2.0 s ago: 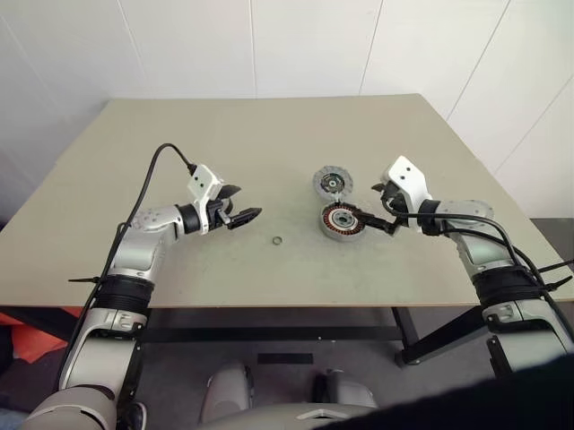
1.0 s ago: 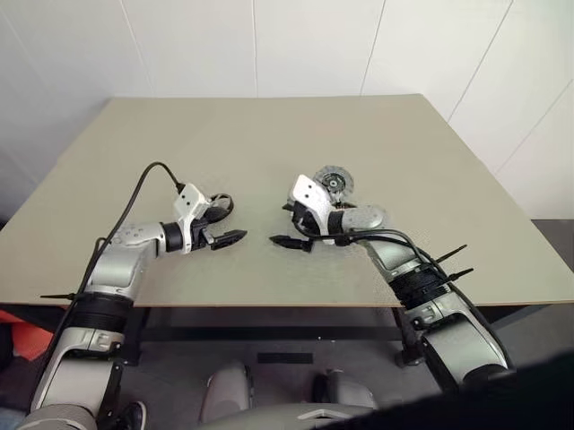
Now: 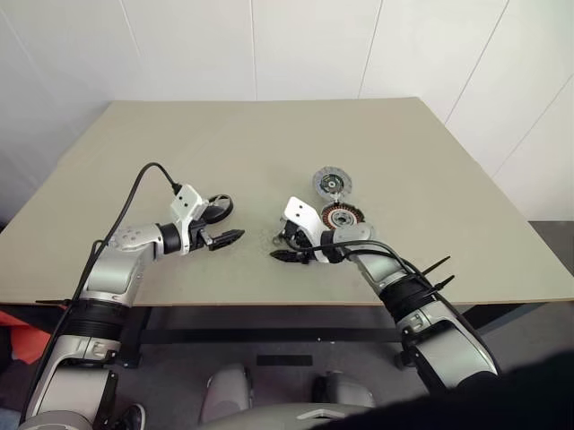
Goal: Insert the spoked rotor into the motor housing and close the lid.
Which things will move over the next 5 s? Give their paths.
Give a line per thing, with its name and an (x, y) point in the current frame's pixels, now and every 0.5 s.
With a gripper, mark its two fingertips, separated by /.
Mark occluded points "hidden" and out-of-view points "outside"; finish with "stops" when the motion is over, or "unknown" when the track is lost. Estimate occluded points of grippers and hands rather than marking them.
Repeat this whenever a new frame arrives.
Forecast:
small metal ring: (277, 240) (275, 243) (298, 234) (321, 225) (341, 219) stops
left gripper: (245, 231)/(224, 211) (246, 233)/(225, 211) (248, 232)/(228, 211) (251, 232)/(230, 210) (253, 231)/(232, 210) (252, 231)/(232, 210) (251, 231)/(231, 211) (250, 233)/(230, 212) (249, 235)/(229, 213) (235, 224)/(223, 215) (222, 214)/(217, 217)
right gripper: (269, 254)/(278, 236) (272, 247)/(275, 240) (296, 237)/(299, 231) (320, 227)/(323, 222) (339, 221)/(343, 216) (338, 224)/(342, 217) (336, 224)/(341, 217) (341, 214)/(343, 211) (340, 218)/(343, 213) (342, 202)/(345, 198) (343, 186)/(347, 182)

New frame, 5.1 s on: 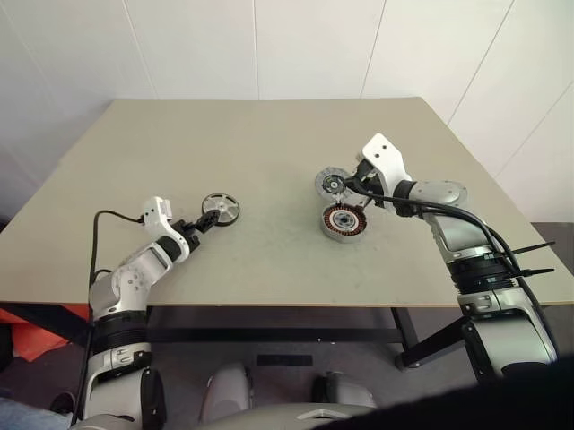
spoked rotor: (221, 210) (221, 209) (241, 204) (291, 192) (329, 201) (349, 215) (346, 214) (348, 220) stops
left gripper: (219, 211)/(216, 218) (225, 211)/(222, 216) (244, 207)/(242, 211) (293, 195)/(291, 200) (330, 207)/(326, 210) (350, 222)/(346, 224) (348, 215)/(344, 221) (343, 212)/(336, 222) (294, 211)/(289, 216) (265, 212)/(262, 216) (260, 209)/(257, 213)
right gripper: (343, 183)/(347, 179) (348, 182)/(351, 178) (369, 179)/(372, 175) (413, 173)/(417, 169) (417, 186)/(421, 182) (418, 193)/(422, 190) (414, 188)/(418, 185) (412, 189)/(415, 185) (399, 192)/(403, 188) (359, 210)/(363, 206) (361, 203)/(364, 200)

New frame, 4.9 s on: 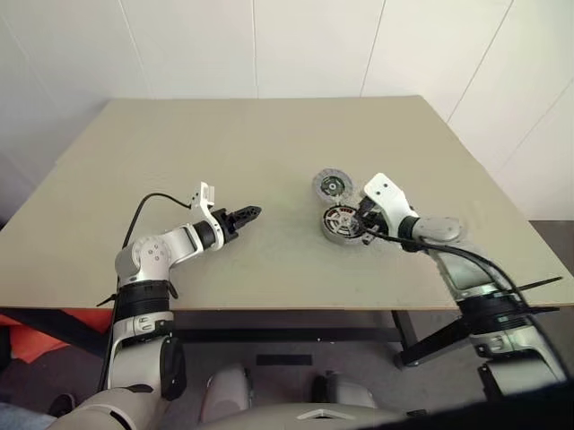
spoked rotor: (344, 223) (344, 219) (343, 215) (342, 211) (343, 213) (343, 211) (345, 205) (334, 204) (322, 202) (311, 206) (303, 210)
round grey motor housing: (344, 226) (344, 223) (343, 219) (342, 215) (343, 217) (343, 215) (344, 209) (333, 208) (319, 204) (308, 209) (301, 213)
round grey motor lid: (333, 185) (327, 186) (319, 186) (308, 190) (309, 188) (317, 182) (335, 169) (337, 169) (343, 192) (346, 212) (345, 212)
left gripper: (261, 209)/(258, 213) (258, 210)/(256, 215) (257, 212)/(254, 217) (257, 213)/(254, 217) (256, 214)/(253, 218) (255, 215)/(252, 219) (252, 216)/(249, 221) (252, 218)/(250, 223) (251, 224)/(249, 228) (249, 230)/(247, 235) (248, 234)/(246, 239)
right gripper: (353, 215)/(357, 211) (361, 215)/(362, 211) (361, 229)/(360, 224) (360, 220)/(359, 215) (359, 221)/(358, 213) (352, 222)/(352, 208) (345, 221)/(349, 198) (332, 217)/(341, 194) (311, 212)/(321, 190) (293, 206)/(304, 192) (285, 198)/(292, 192)

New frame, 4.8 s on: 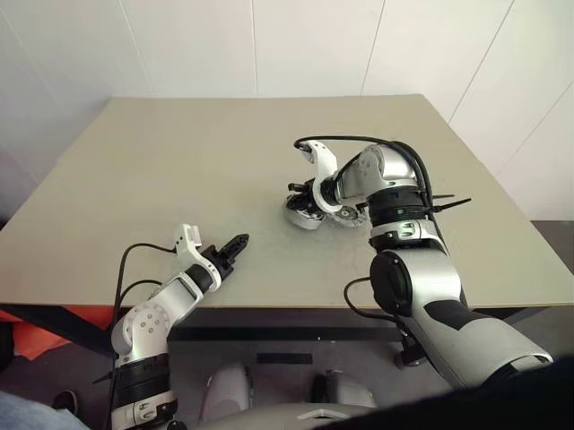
round grey motor lid: (346, 211) (344, 213) (344, 214) (346, 214) (328, 200) (317, 192) (329, 197) (333, 200) (319, 200) (305, 206) (300, 210)
left gripper: (248, 235)/(246, 239) (248, 233)/(246, 238) (258, 227)/(255, 232) (274, 218)/(270, 222) (272, 221)/(269, 225) (264, 222)/(260, 226) (261, 221)/(258, 226) (262, 223)/(258, 227) (256, 221)/(252, 226) (250, 218)/(247, 223) (251, 217)/(247, 222)
right gripper: (287, 205)/(295, 197) (282, 189)/(287, 184) (321, 188)/(325, 185) (389, 197)/(393, 193) (341, 201)/(344, 197) (305, 197)/(308, 194) (314, 174)/(318, 170) (337, 172)/(341, 168) (320, 192)/(324, 188) (291, 204)/(296, 199) (285, 208)/(293, 201)

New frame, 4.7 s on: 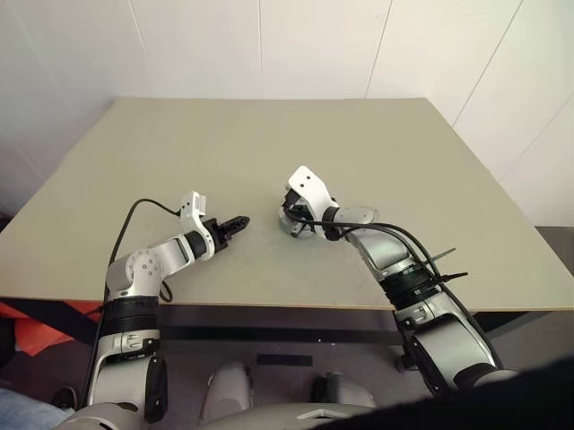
left gripper: (249, 218)/(246, 222) (252, 217)/(248, 221) (254, 216)/(250, 220) (252, 217)/(248, 221) (251, 217)/(248, 221) (251, 219)/(248, 224) (251, 221)/(247, 225) (251, 221)/(248, 226) (253, 222)/(249, 227) (286, 193)/(283, 198) (292, 201)/(288, 206)
right gripper: (283, 208)/(287, 202) (287, 209)/(296, 200) (292, 210)/(306, 197) (287, 215)/(310, 195) (288, 219)/(307, 199) (285, 216)/(305, 198) (284, 217)/(302, 198) (283, 218)/(300, 198) stops

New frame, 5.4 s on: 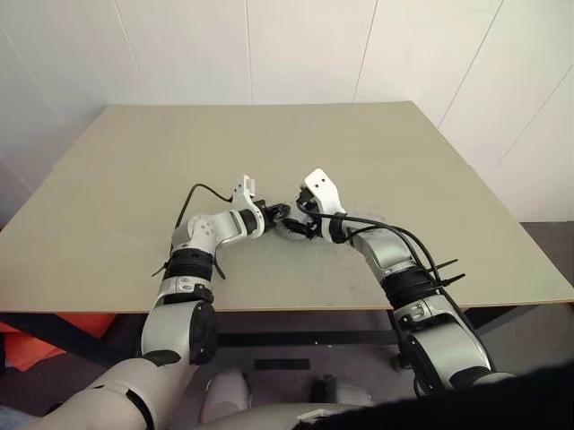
round grey motor housing: (293, 220) (299, 221) (310, 219) (312, 218) (313, 217) (309, 215) (300, 212) (298, 208) (303, 175) (279, 153) (266, 172)
round grey motor lid: (293, 216) (300, 216) (311, 212) (312, 211) (313, 211) (309, 210) (300, 207) (298, 202) (303, 171) (279, 148) (265, 167)
left gripper: (291, 207)/(287, 212) (294, 205)/(290, 211) (295, 204)/(291, 210) (297, 206)/(293, 211) (299, 208)/(295, 212) (295, 209)/(291, 214) (284, 208)/(281, 212) (281, 209)/(277, 213) (255, 195)/(253, 200) (223, 181)/(223, 189) (219, 165)/(227, 183)
right gripper: (281, 220)/(298, 201) (290, 223)/(308, 202) (307, 221)/(329, 200) (324, 208)/(347, 192) (339, 209)/(361, 205) (320, 203)/(334, 217) (294, 201)/(308, 222) (286, 203)/(300, 219) (293, 168)/(300, 186) (272, 143)/(281, 168) (258, 163)/(269, 185)

